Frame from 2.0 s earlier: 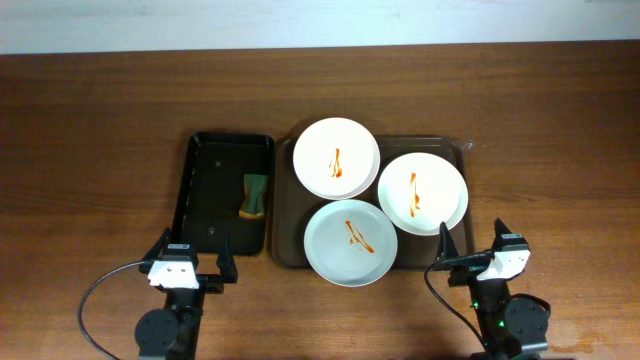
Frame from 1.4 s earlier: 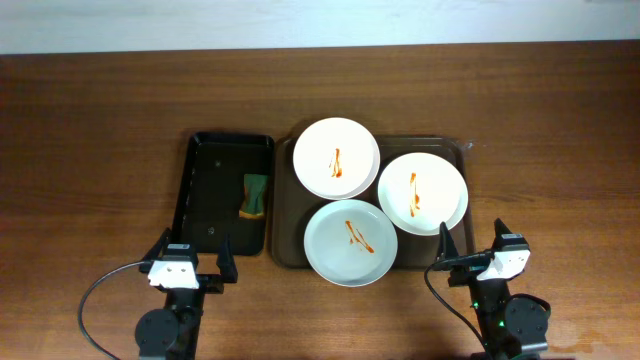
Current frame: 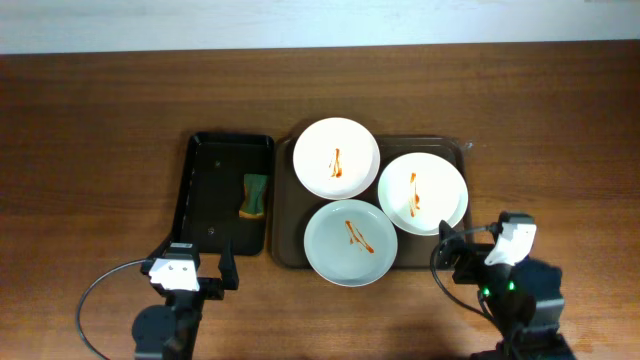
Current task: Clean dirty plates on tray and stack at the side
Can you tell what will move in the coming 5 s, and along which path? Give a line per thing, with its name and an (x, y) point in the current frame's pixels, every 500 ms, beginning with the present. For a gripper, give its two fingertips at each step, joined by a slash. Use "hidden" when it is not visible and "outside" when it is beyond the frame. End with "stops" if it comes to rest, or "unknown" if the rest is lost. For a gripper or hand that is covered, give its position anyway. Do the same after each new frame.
green and yellow sponge: (254, 196) (254, 196) (254, 196) (254, 196) (254, 196) (254, 196) (255, 196) (255, 196) (245, 149) (239, 115) (238, 108)
robot's left gripper: (175, 235)/(228, 237) (179, 223)/(232, 224) (192, 191)/(242, 192) (220, 192)/(250, 192) (244, 194)/(266, 196) (254, 198)/(254, 198) (243, 203)/(243, 203) (257, 202)/(257, 202) (238, 151)/(238, 151) (232, 116)/(232, 116) (232, 113)/(232, 113)
robot's right gripper: (442, 223)/(491, 225) (426, 217)/(471, 222) (410, 240)/(438, 245) (391, 243)/(412, 248) stops

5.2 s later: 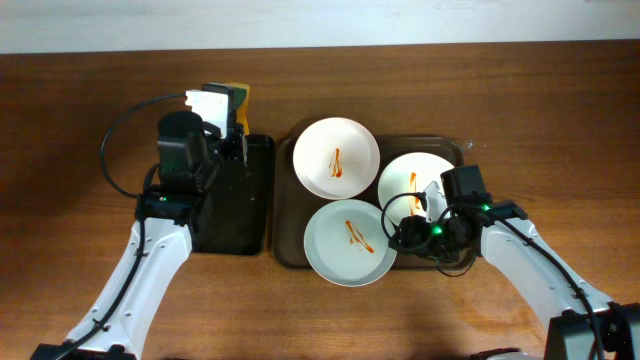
green and yellow sponge: (238, 108) (241, 158) (247, 193) (297, 199) (345, 231) (374, 252) (366, 249) (357, 239) (368, 233) (370, 247) (341, 230)
robot's left gripper: (232, 114)/(232, 114) (235, 168)/(235, 168) (241, 199)/(241, 199) (294, 199)/(294, 199) (362, 239)/(362, 239) (373, 256)/(373, 256) (370, 252)/(370, 252) (335, 232)/(335, 232) (368, 234)/(368, 234) (375, 258)/(375, 258) (327, 222)/(327, 222)
robot's right gripper: (390, 244)/(412, 250) (390, 244)/(412, 250) (390, 244)/(412, 250) (390, 244)/(412, 250) (395, 246)/(406, 249) (393, 253)/(393, 253) stops

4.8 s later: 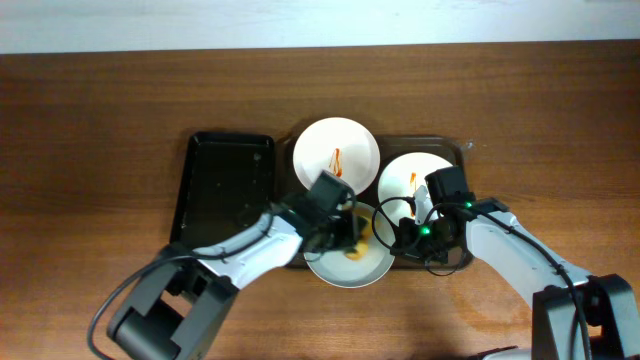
green and yellow sponge: (357, 238) (317, 218) (278, 206) (240, 194) (232, 192) stops
pale blue plate: (349, 245) (351, 246) (351, 219) (352, 192) (364, 178) (447, 167) (534, 189) (528, 192) stops
robot's left gripper: (355, 239)/(355, 239) (313, 220)/(313, 220) (242, 190)/(242, 190) (228, 193)/(228, 193) stops
robot's right gripper: (392, 253)/(392, 253) (396, 249)/(396, 249) (415, 217)/(415, 217) (394, 195)/(395, 195) (394, 184)/(395, 183) (499, 177)/(500, 177) (575, 213)/(575, 213) (497, 179)/(513, 190) (380, 132)/(405, 128) (374, 149)/(385, 149) (374, 158)/(377, 158)

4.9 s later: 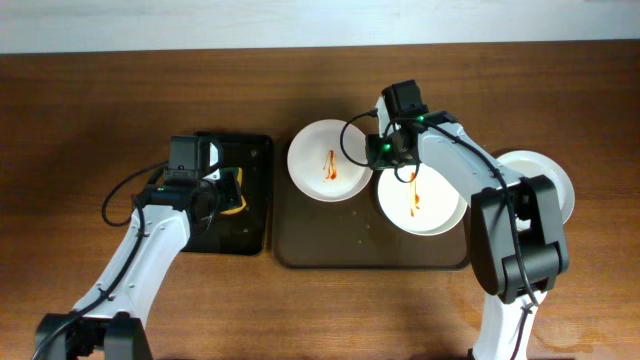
green and yellow sponge: (232, 192) (239, 186) (290, 193) (330, 210) (315, 207) (272, 193) (239, 191) (237, 195) (239, 202) stops
pale pink plate: (330, 161) (330, 183) (325, 202) (324, 208) (323, 209) (323, 209) (323, 209) (341, 175) (352, 169) (388, 148) (524, 157)
robot's left gripper: (228, 193)/(228, 193) (229, 192)/(229, 192) (288, 189)/(288, 189) (335, 211)/(335, 211) (311, 208)/(311, 208) (273, 184)/(273, 184) (235, 194)/(235, 194) (233, 195)/(233, 195) (238, 206)/(238, 206) stops
robot's right gripper: (373, 158)/(377, 158) (374, 169)/(374, 169) (365, 202)/(365, 202) (365, 203)/(365, 203) (365, 205)/(366, 205) (365, 206)/(366, 206) (361, 208)/(362, 208) (391, 160)/(391, 160) (384, 150)/(385, 150) (445, 139)/(445, 139) (567, 188)/(568, 189)

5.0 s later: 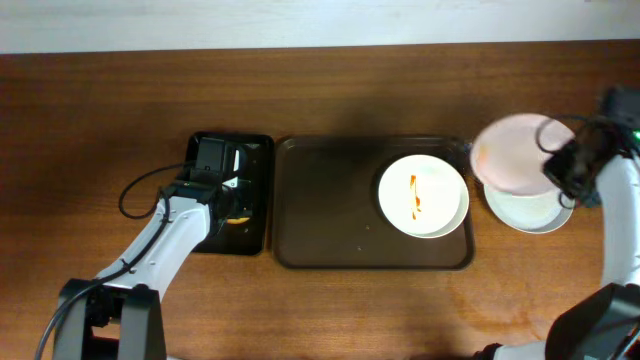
green and yellow sponge: (237, 201) (237, 201) (237, 201) (267, 204) (317, 210) (367, 216) (387, 221) (388, 225) (389, 230) (354, 205) (272, 191)
pale pink plate: (523, 155) (531, 191) stops
cream white plate: (423, 196) (423, 196) (423, 196) (413, 198) (396, 201) (380, 204) (373, 206) (373, 207) (373, 209) (371, 208) (377, 207)
robot's left gripper: (236, 203)/(236, 203) (236, 203)/(236, 203) (236, 203)/(236, 203) (236, 203)/(236, 203) (300, 183)/(300, 183) (377, 213)/(377, 213) (381, 221)/(381, 221) (354, 199)/(354, 199) (387, 226)/(387, 226) (347, 201)/(347, 201) (267, 190)/(267, 190)
robot's right gripper: (563, 184)/(563, 184) (564, 192)/(573, 203) (464, 213)/(479, 222) (447, 227)/(448, 228) (410, 216)/(410, 217) (411, 218)/(411, 218) (411, 219)/(411, 219) (411, 222)/(411, 222) (411, 222)/(411, 222) (411, 223)/(411, 223) (418, 218)/(418, 219)

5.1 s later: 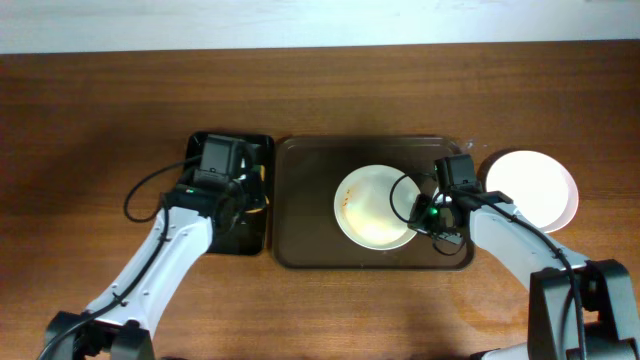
green and yellow sponge: (254, 189) (244, 190) (239, 190) stops
cream white plate: (378, 207) (383, 209) (403, 179) (425, 204) (430, 212) (417, 156) (419, 133) (474, 168) (534, 182) (531, 189) (531, 189)
robot's left gripper: (249, 190)/(249, 190) (239, 191)/(239, 191) (236, 191)/(236, 191) (236, 191)/(236, 191) (236, 191)/(236, 191) (236, 191)/(236, 191) (236, 191)/(236, 191) (227, 188)/(227, 188) (223, 183)/(242, 186) (184, 190)/(233, 185) (184, 228)/(236, 226)
robot's right gripper: (419, 223)/(419, 224) (420, 223)/(423, 225) (454, 190)/(455, 190) (472, 208)/(472, 208) (482, 204)/(482, 204) (450, 157)/(450, 157) (446, 137)/(446, 137) (532, 178)/(533, 178) (581, 199)/(590, 207) (449, 163)/(494, 170) (457, 207)/(509, 209)

